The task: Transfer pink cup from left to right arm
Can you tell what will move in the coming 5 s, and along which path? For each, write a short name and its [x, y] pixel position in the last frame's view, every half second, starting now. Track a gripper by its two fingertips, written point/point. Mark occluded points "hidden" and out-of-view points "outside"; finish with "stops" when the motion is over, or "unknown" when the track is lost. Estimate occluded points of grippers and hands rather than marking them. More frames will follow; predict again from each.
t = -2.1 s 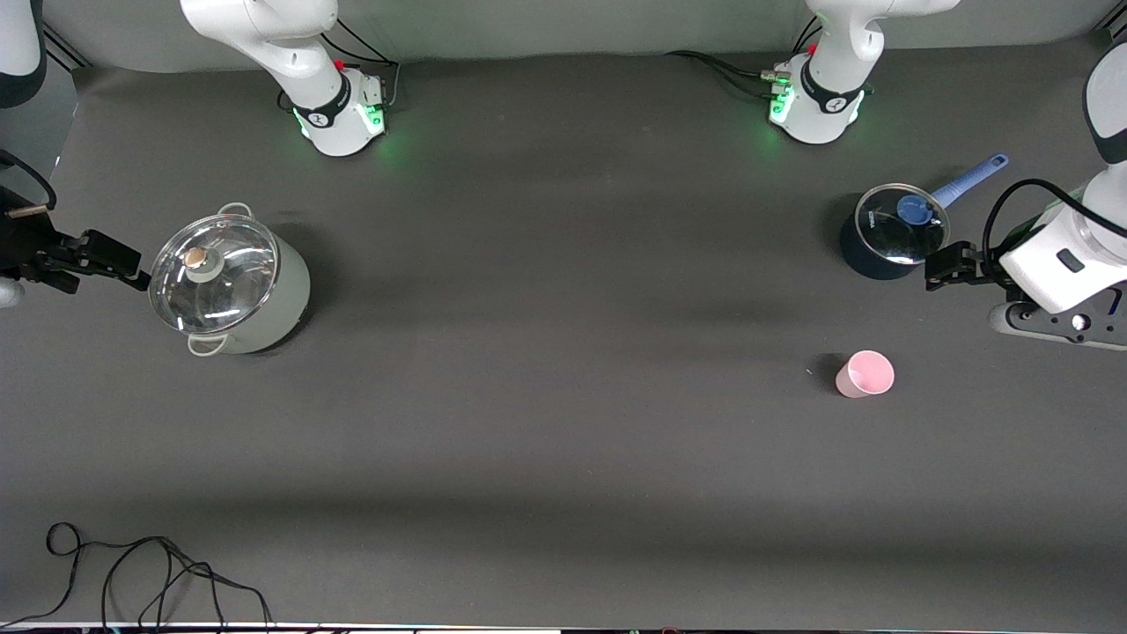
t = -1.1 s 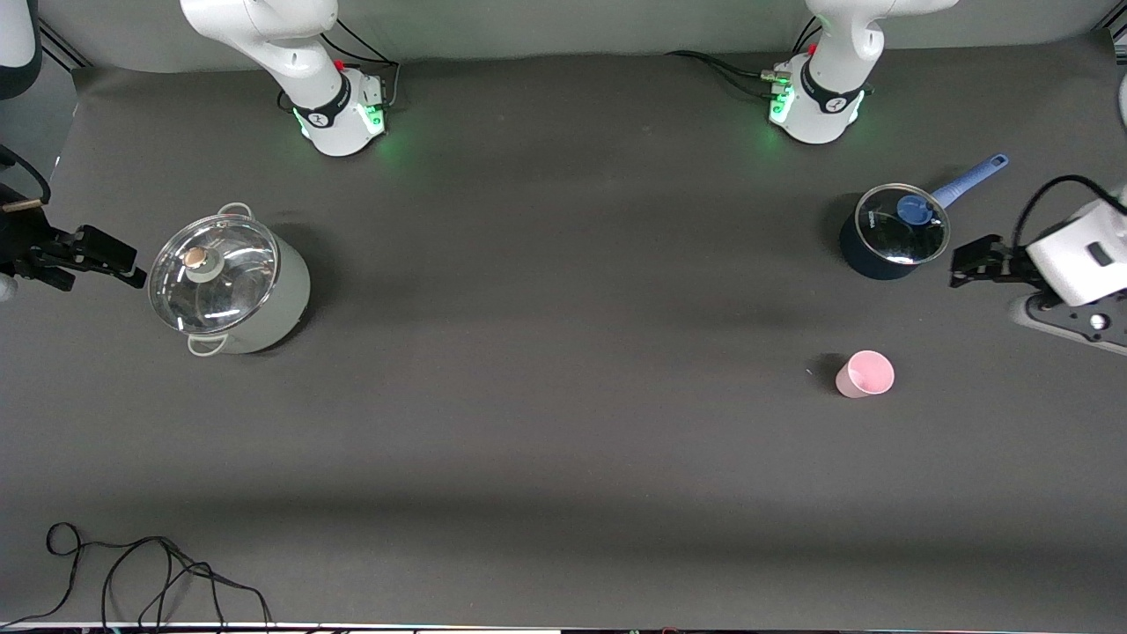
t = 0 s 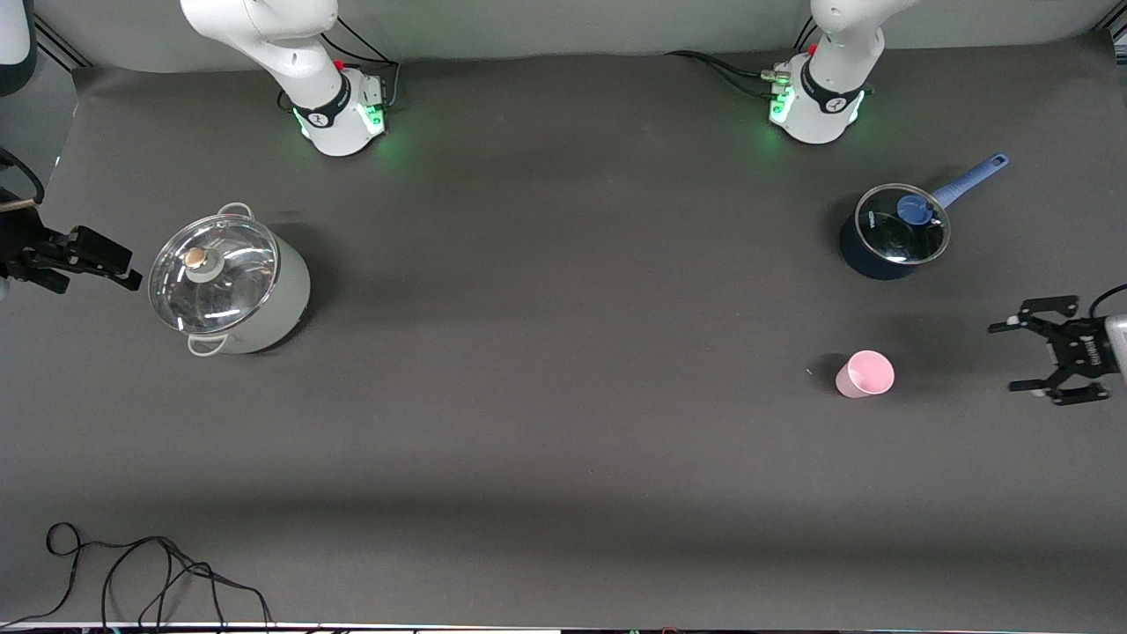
pink cup: [865, 373] [865, 373] [865, 373] [865, 373] [865, 373] [862, 373] [854, 375] [836, 379] [787, 391] [702, 410] [610, 423]
robot's left gripper: [988, 332]/[1007, 386] [932, 339]/[936, 389] [903, 345]/[907, 394] [878, 355]/[885, 401] [863, 356]/[870, 403] [839, 360]/[845, 407] [831, 362]/[837, 405] [817, 367]/[820, 398] [764, 377]/[767, 409] [672, 412]/[678, 447] [585, 421]/[595, 458]

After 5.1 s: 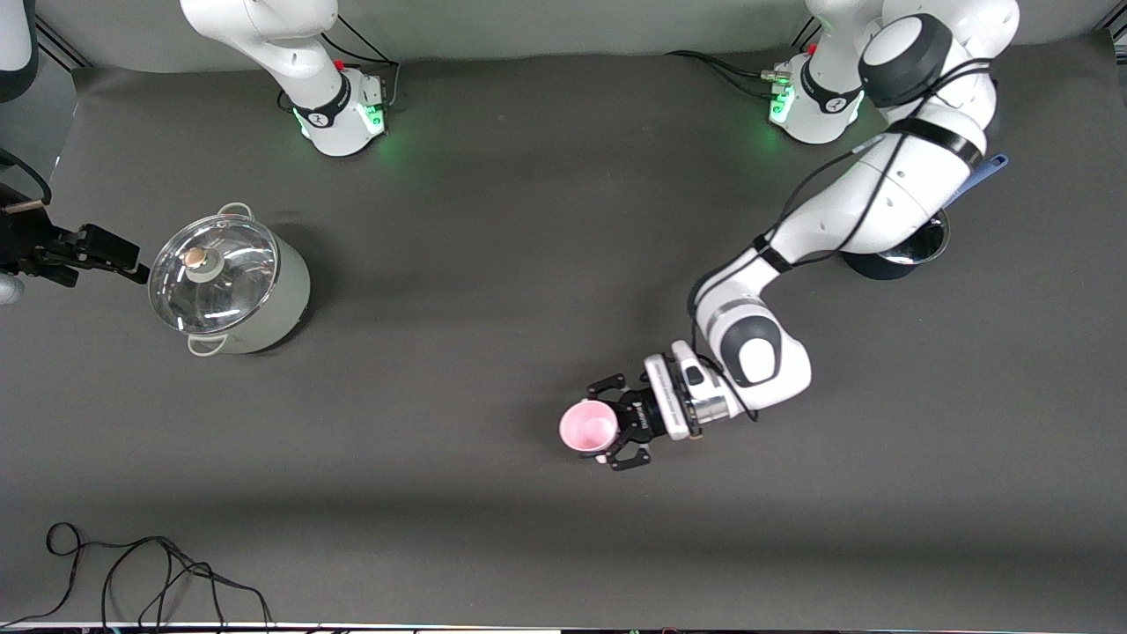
pink cup: [588, 426] [521, 416] [468, 379] [424, 342] [405, 319] stops
robot's left gripper: [569, 421]/[580, 458] [498, 411]/[512, 451] [438, 377]/[454, 415] [404, 340]/[420, 378] [385, 317]/[401, 355] stops
robot's right gripper: [78, 280]/[144, 278] [79, 280]/[144, 278] [92, 260]/[142, 287] [125, 259]/[171, 293] [227, 281]/[268, 322] [311, 279]/[349, 324] [341, 278]/[376, 324] [360, 282]/[395, 328] [370, 290]/[398, 329] [386, 308]/[389, 313] [387, 309]/[388, 311]

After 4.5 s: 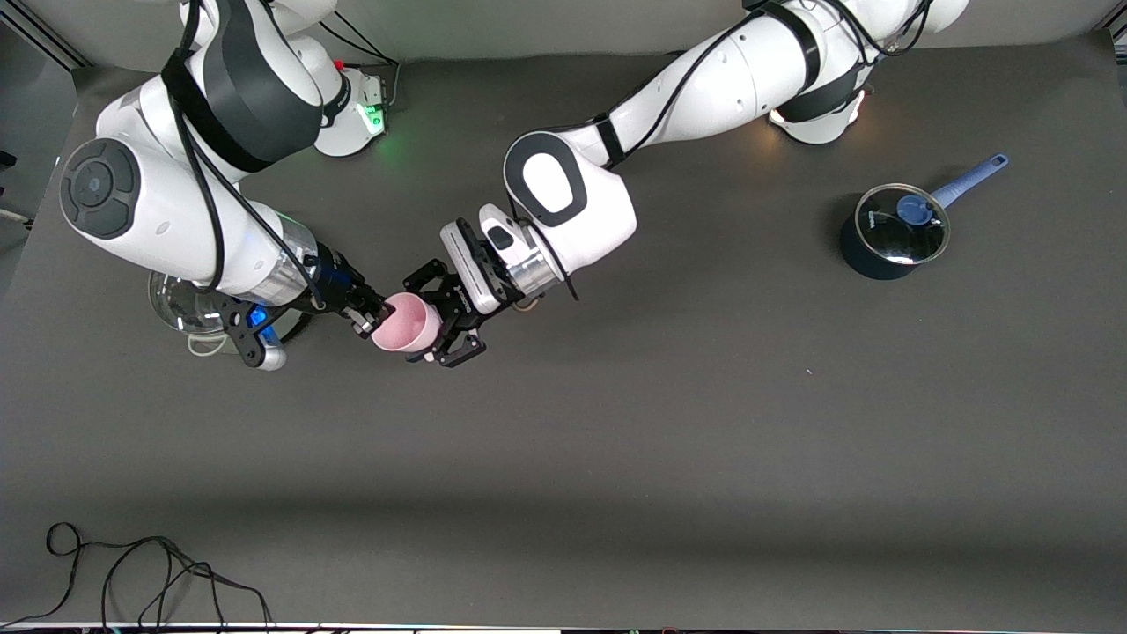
pink cup: [407, 324] [405, 326] [404, 328] [399, 341] [343, 379] [209, 414] [108, 406] [148, 413] [199, 433] [213, 439] [218, 440]
robot's left gripper: [387, 323]/[404, 361] [387, 324]/[404, 361] [388, 322]/[408, 367] [387, 317]/[411, 370] [424, 372]/[447, 427] [517, 400]/[529, 467] [647, 362]/[642, 427] [789, 320]/[773, 381] [907, 288]/[889, 352] [993, 250]/[992, 324] [1015, 228]/[1039, 304]
robot's right gripper: [386, 308]/[389, 312] [387, 309]/[388, 311] [389, 310]/[390, 312] [383, 319]/[384, 321] [327, 357]/[328, 359] [182, 408]/[183, 409] [50, 400]/[52, 400] [119, 413]/[121, 413] [174, 440]/[175, 440] [191, 446]/[193, 445] [193, 445]/[198, 445]

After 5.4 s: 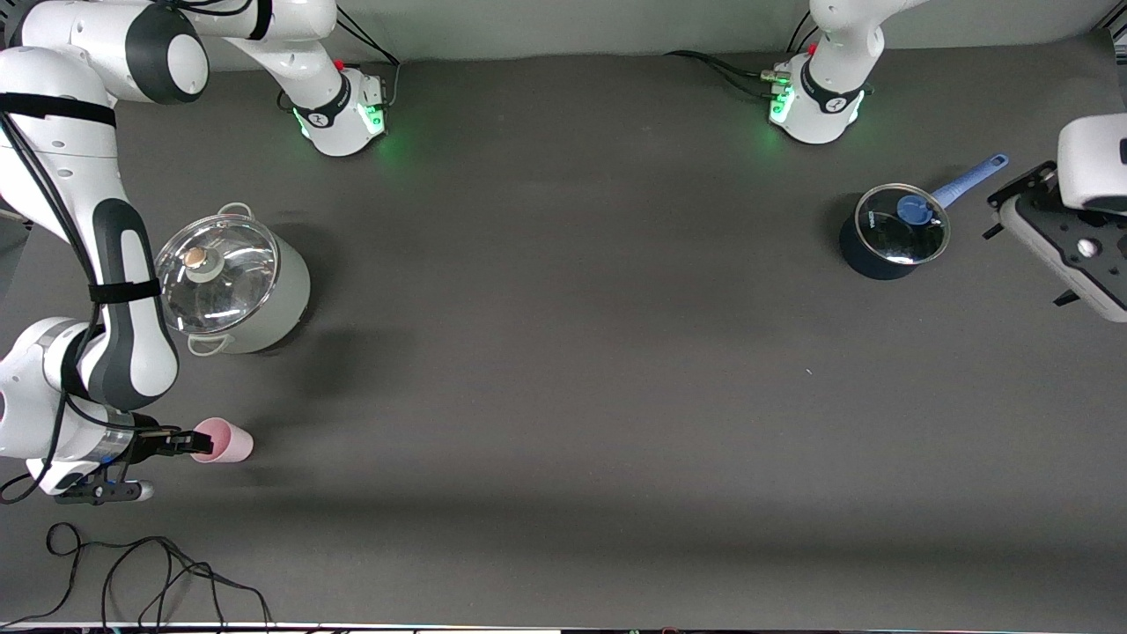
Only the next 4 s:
robot's left gripper: [993, 236]/[1058, 297] [953, 246]/[1035, 279] [911, 253]/[988, 270] [890, 270]/[964, 286] [900, 271]/[974, 286] [900, 272]/[973, 287] [888, 278]/[963, 288] [902, 282]/[976, 288] [916, 283]/[990, 287]
robot's right gripper: [174, 449]/[207, 447] [138, 421]/[188, 419] [79, 349]/[136, 351] [96, 303]/[154, 306] [98, 296]/[158, 300] [76, 285]/[139, 290] [90, 272]/[152, 275] stops

